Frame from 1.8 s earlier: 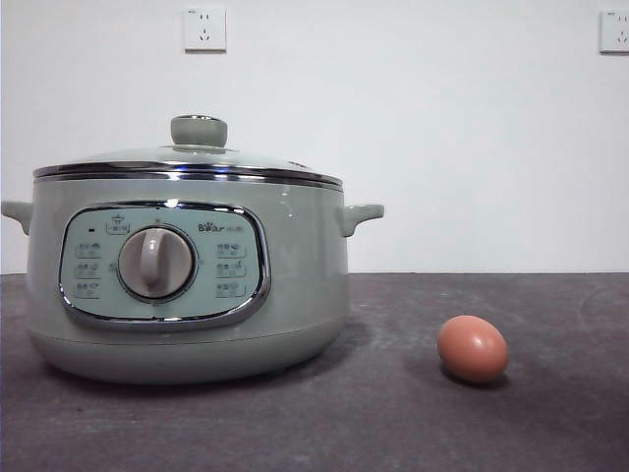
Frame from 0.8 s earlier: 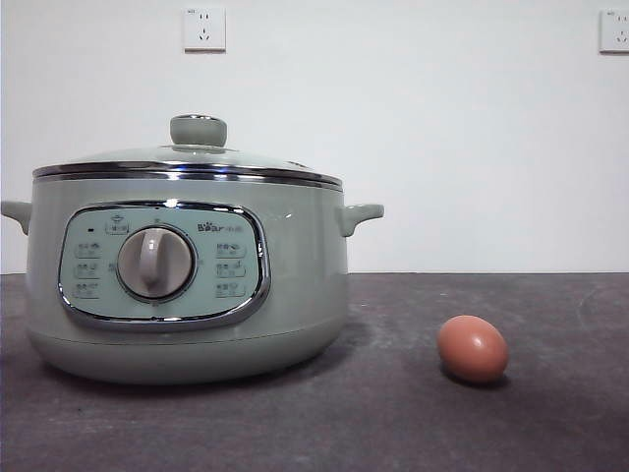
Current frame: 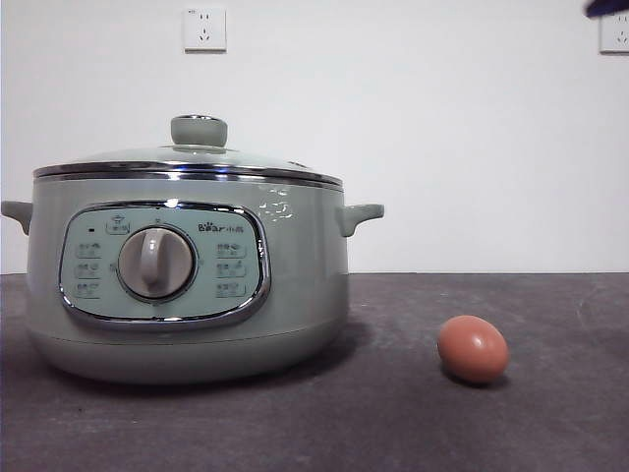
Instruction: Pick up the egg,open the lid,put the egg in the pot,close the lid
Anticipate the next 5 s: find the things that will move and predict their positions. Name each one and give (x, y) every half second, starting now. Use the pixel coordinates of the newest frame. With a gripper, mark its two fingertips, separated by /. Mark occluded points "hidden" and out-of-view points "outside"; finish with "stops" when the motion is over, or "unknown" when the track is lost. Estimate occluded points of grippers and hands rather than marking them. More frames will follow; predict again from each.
brown egg: (473, 349) (473, 349) (473, 349) (473, 349) (492, 336) (533, 255) (569, 181) (554, 173) (426, 87) (245, 126) hidden
right gripper: (576, 0)/(587, 14) (524, 3)/(549, 54) (478, 82)/(543, 126) (433, 296)/(510, 305) (448, 348)/(517, 337) (487, 271)/(561, 258) (520, 197)/(599, 185) (507, 188)/(585, 179) (386, 91)/(447, 106) (210, 127)/(265, 140) (184, 245)/(239, 251)

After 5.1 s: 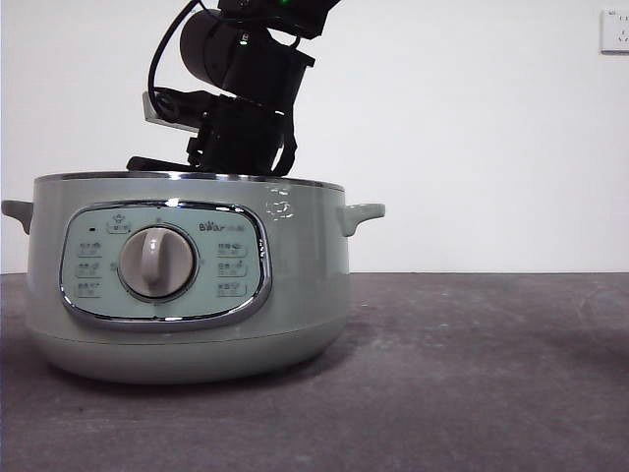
glass pot lid with knob: hidden hidden (120, 47) (151, 93) (185, 145) (191, 157) stops
left gripper: outside outside outside outside (174, 121)/(227, 123) (170, 107)/(228, 98) (156, 52)/(225, 36) outside outside (68, 17)/(77, 11) outside
right gripper: (187, 265)/(242, 272) (184, 225)/(261, 237) outside outside outside outside outside outside outside outside outside

